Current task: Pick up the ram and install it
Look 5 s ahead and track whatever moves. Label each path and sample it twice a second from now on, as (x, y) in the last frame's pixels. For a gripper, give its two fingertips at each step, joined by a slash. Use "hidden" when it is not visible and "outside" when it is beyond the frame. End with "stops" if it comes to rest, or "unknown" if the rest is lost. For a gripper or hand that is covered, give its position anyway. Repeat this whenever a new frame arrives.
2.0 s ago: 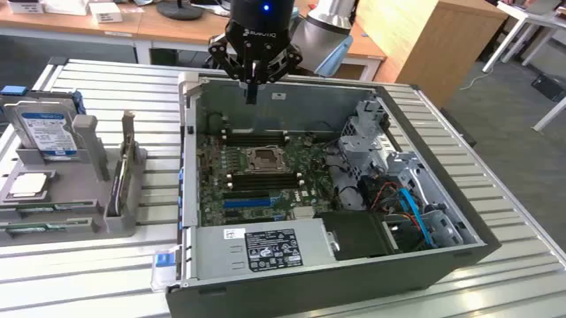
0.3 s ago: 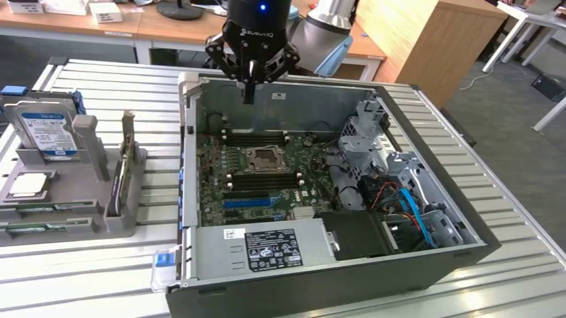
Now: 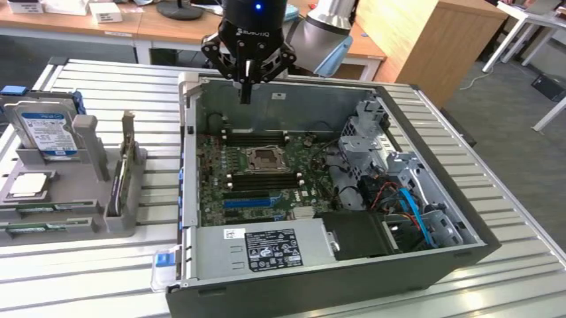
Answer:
black robot gripper: (242, 103)/(248, 103) (235, 103)/(240, 103) (225, 103)/(230, 103) (216, 102)/(221, 102) (207, 102)/(212, 102) (198, 102)/(203, 102) (191, 102)/(196, 102) (183, 101)/(189, 101) (176, 101)/(181, 101) (168, 101)/(173, 101) (158, 101)/(164, 101)

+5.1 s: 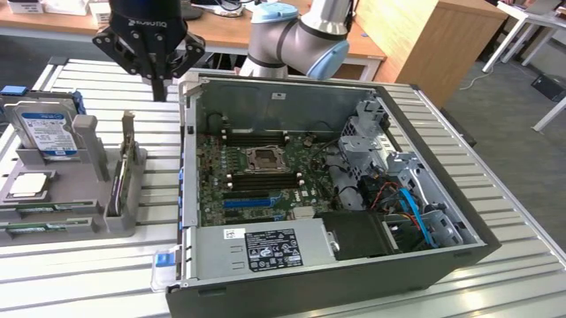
black robot gripper: (157, 101)/(163, 101) (145, 101)/(151, 101) (134, 101)/(140, 101) (123, 101)/(129, 101) (112, 102)/(118, 102) (100, 103)/(107, 103) (89, 103)/(96, 103) (77, 104)/(84, 104) (64, 105)/(71, 105) (51, 105)/(58, 105) (39, 106)/(46, 106)

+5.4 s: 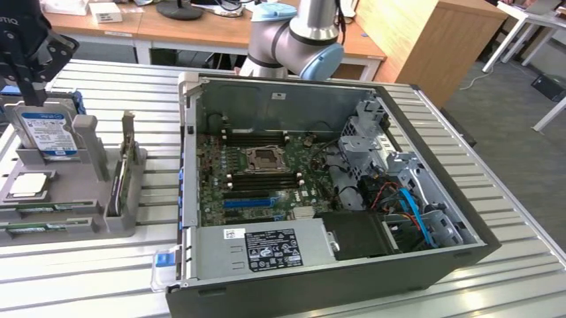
black robot gripper: (29, 106)/(36, 106) (27, 106)/(34, 106) (24, 106)/(31, 106) (22, 106)/(29, 106) (19, 108)/(26, 108) (17, 111)/(24, 111) stops

